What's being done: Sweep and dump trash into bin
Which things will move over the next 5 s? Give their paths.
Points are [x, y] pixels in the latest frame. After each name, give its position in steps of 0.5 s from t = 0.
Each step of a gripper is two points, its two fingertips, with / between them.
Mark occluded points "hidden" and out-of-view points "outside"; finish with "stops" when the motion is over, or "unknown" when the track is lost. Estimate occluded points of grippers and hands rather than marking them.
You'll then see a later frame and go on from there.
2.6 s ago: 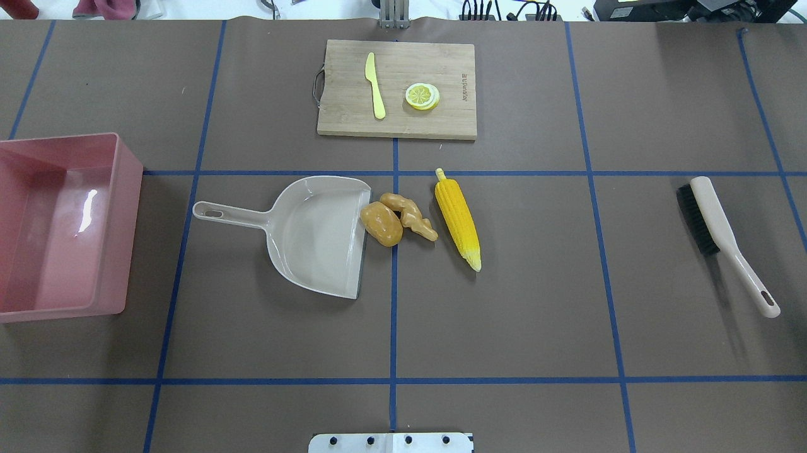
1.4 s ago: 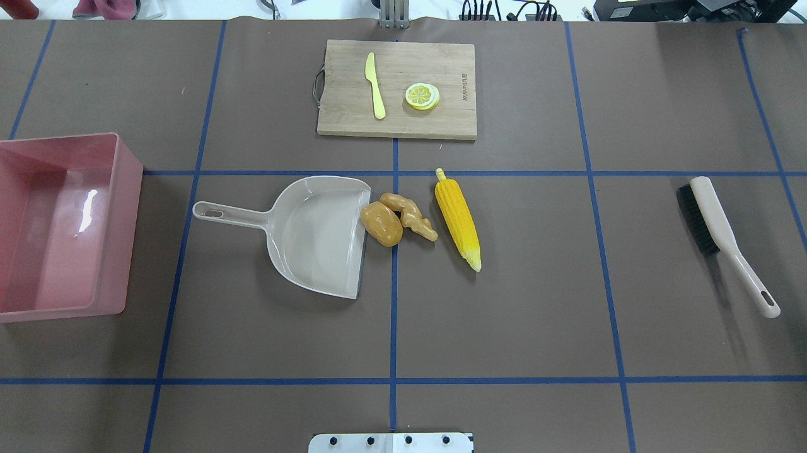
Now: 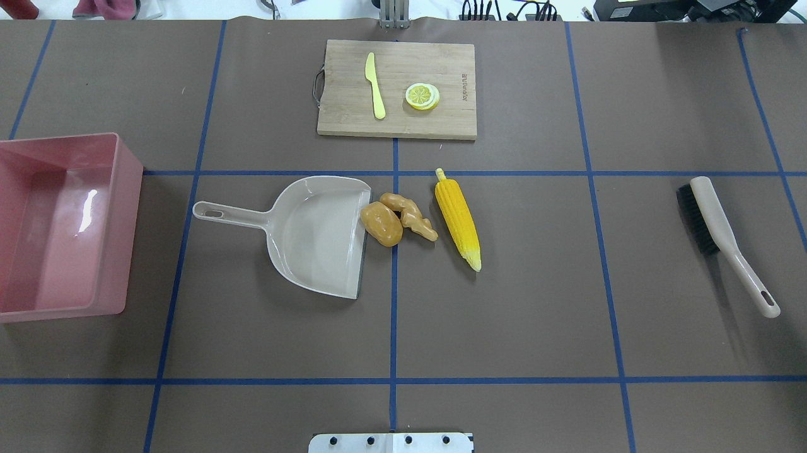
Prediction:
white brush with black bristles: [723, 239] [723, 239] [723, 239] [723, 239] [723, 239] [723, 239] [723, 238] [725, 236] [726, 235] [724, 223] [683, 191]
robot's left gripper: outside outside outside outside [13, 126]/[46, 155] [101, 141]/[117, 185] [161, 163]/[168, 212] [200, 164]/[200, 213] [220, 166]/[214, 212] [236, 175]/[229, 218] [241, 184]/[234, 227]
robot's right gripper: outside [781, 205]/outside [733, 250]/[784, 254] [735, 274]/[785, 274] [738, 277]/[786, 274] [725, 275]/[773, 270] [719, 284]/[764, 280] [728, 287]/[750, 285] [733, 285]/[747, 284] [732, 275]/[745, 274] [693, 240]/[707, 239]

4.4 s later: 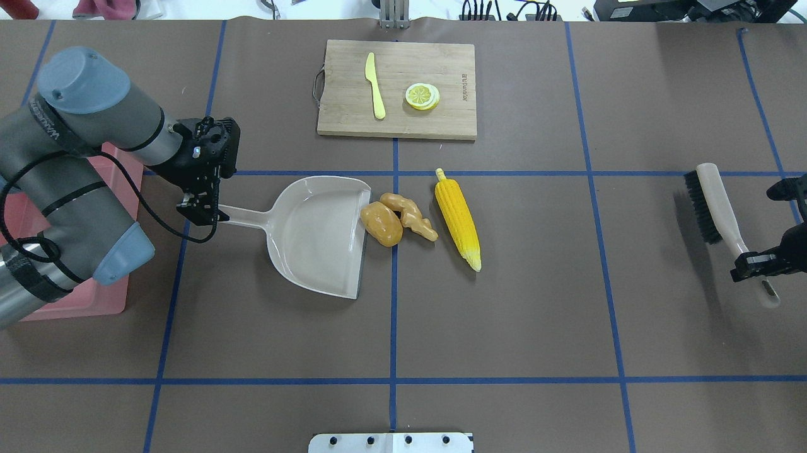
white brush with black bristles: [726, 226] [691, 197] [627, 180] [571, 209] [548, 233] [516, 247] [482, 255] [444, 259] [397, 257] [363, 260] [333, 259]
yellow corn cob: [458, 220] [458, 220] [458, 220] [458, 220] [458, 220] [458, 220] [444, 225] [415, 228] [371, 226] [340, 228] [320, 225]
tan ginger root: [410, 216] [410, 216] [410, 216] [410, 216] [410, 216] [410, 216] [409, 215] [386, 214] [342, 216] [316, 220] [303, 221]
brown potato: [381, 224] [381, 224] [381, 224] [381, 224] [381, 224] [381, 224] [381, 225] [370, 237] [349, 277] [312, 269] [300, 267]
robot's left gripper: [234, 173]/[227, 216] [241, 184]/[234, 227] [242, 186]/[234, 229] [245, 191]/[239, 234] stops
robot's right gripper: [733, 276]/[746, 275] [701, 245]/[715, 244] [629, 223]/[644, 220] [586, 269]/[600, 263] [565, 284]/[579, 278] [529, 288]/[543, 283] [491, 301]/[505, 298] [449, 308]/[463, 305] [398, 305]/[412, 303] [356, 310]/[371, 309] [323, 310]/[338, 311]

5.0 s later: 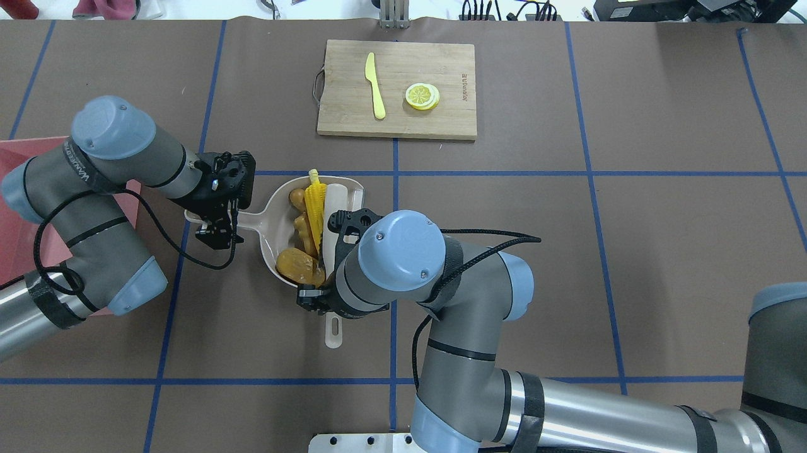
white brush with black bristles: [333, 259] [355, 259] [383, 245] [415, 218] [458, 193] [484, 215] [504, 244] [509, 264] [460, 253] [425, 251] [393, 245]
yellow corn cob: [320, 225] [328, 228] [329, 228] [334, 230] [367, 249] [397, 243] [420, 238] [421, 238] [421, 238] [391, 240] [364, 242]
brown potato: [300, 267] [300, 268] [300, 268] [301, 265] [306, 244] stops
robot's left gripper: [248, 195]/[242, 238] [247, 194]/[242, 237] [247, 194]/[241, 237] [246, 197]/[242, 235] [242, 213]/[239, 230] stops
robot's right gripper: [323, 310]/[338, 311] [343, 310]/[358, 311] [373, 294]/[387, 296] [407, 269]/[421, 270] [454, 247]/[469, 246] [501, 244]/[517, 243] [509, 297]/[524, 294] [518, 315]/[533, 312] [466, 301]/[480, 297] [420, 296]/[434, 293] [393, 294]/[406, 292]

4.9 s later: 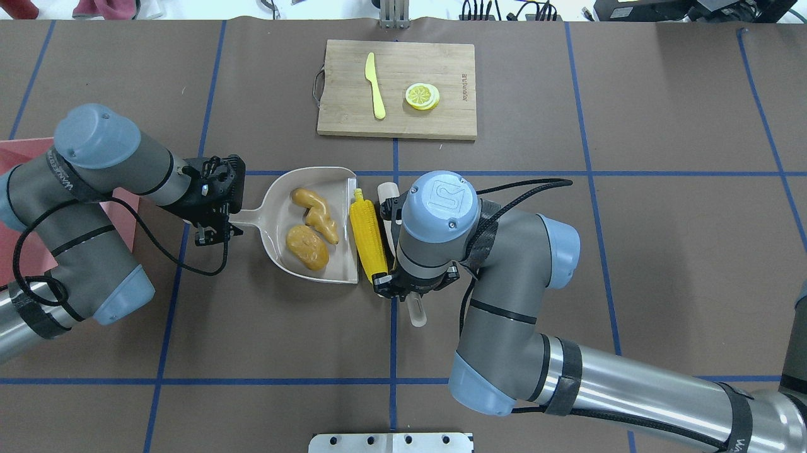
white dustpan: [293, 223] [293, 224] [291, 225] [290, 225] [290, 226] [291, 230] [302, 224] [293, 204] [251, 173] [136, 130] [40, 128]
white brush with black bristles: [400, 249] [377, 236] [357, 226] [353, 222] [372, 211] [405, 199] [428, 201] [485, 204] [585, 213] [697, 237] [705, 247]
yellow corn cob: [369, 242] [352, 244] [337, 247] [338, 246] [338, 246] [338, 251] [350, 245] [343, 223] [302, 184] [184, 126] [71, 113]
tan ginger root: [317, 214] [315, 215] [303, 216] [301, 217] [301, 217] [302, 221] [312, 216] [303, 200] [260, 174] [142, 137] hidden
brown potato: [306, 247] [306, 248] [300, 252] [297, 253] [297, 253] [297, 257] [308, 253] [299, 238] [258, 211] [144, 169] [45, 152]
robot's left gripper: [243, 215]/[242, 231] [243, 216]/[242, 231] [242, 216]/[241, 232] [241, 217]/[240, 232] [241, 217]/[239, 233] [242, 220]/[240, 235] [253, 218]/[251, 234] [257, 213]/[256, 229] [207, 196]/[210, 212] [88, 178]/[95, 194] outside
robot's right gripper: [401, 296]/[415, 294] [372, 285]/[386, 284] [346, 276]/[359, 278] [334, 271]/[348, 274] [353, 258]/[366, 262] [390, 246]/[404, 251] [415, 246]/[428, 250] [456, 249]/[470, 253] [585, 265]/[598, 267] [717, 295]/[731, 294] [712, 295]/[726, 294]

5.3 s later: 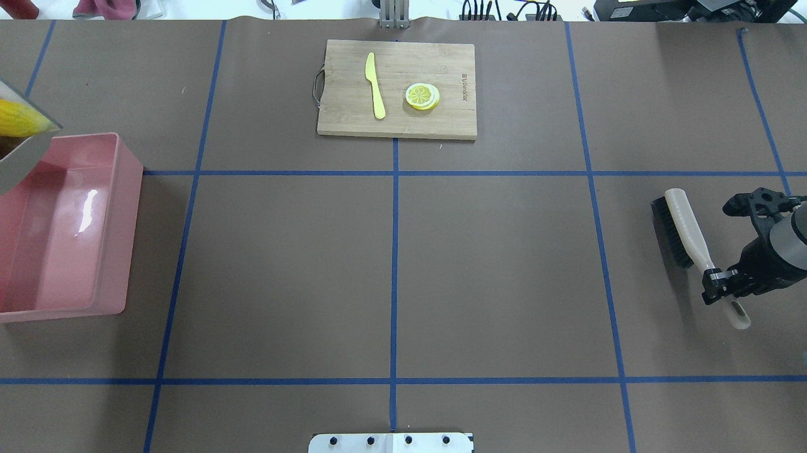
white dustpan: [0, 141] [2, 204] [0, 219] [0, 216] [1, 219] [3, 238] [6, 220] [74, 176] [182, 169] [279, 191] [296, 210]
white brush with black bristles: [697, 250] [679, 243] stops
yellow corn cob: [15, 120] [6, 193] [1, 215] [3, 208] [29, 200] [80, 194] [82, 195] [82, 195] [82, 195] [82, 195] hidden
tan ginger root: hidden hidden hidden hidden hidden [44, 202] [47, 226] [47, 228] [47, 228] hidden hidden
brown potato: [3, 148] hidden hidden hidden hidden [54, 236] [88, 259] stops
robot's left gripper: outside outside outside outside outside outside outside outside [125, 156]/[121, 175] [241, 165]/[233, 193] [225, 151]/[211, 200]
robot's right gripper: [704, 299]/[718, 298] [682, 293]/[696, 292] [675, 294]/[700, 292] [671, 283]/[711, 281] [721, 213]/[772, 215] outside outside outside outside outside outside

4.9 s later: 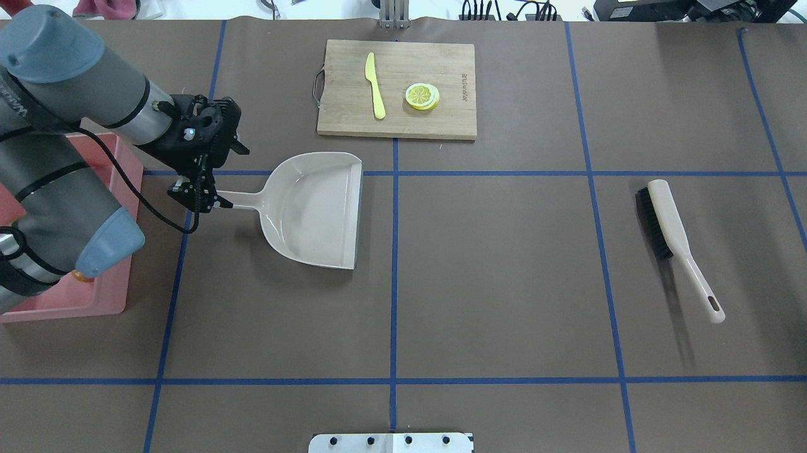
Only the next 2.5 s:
robot's left gripper: [244, 155]/[230, 204] [118, 143]/[121, 190] outside outside outside outside

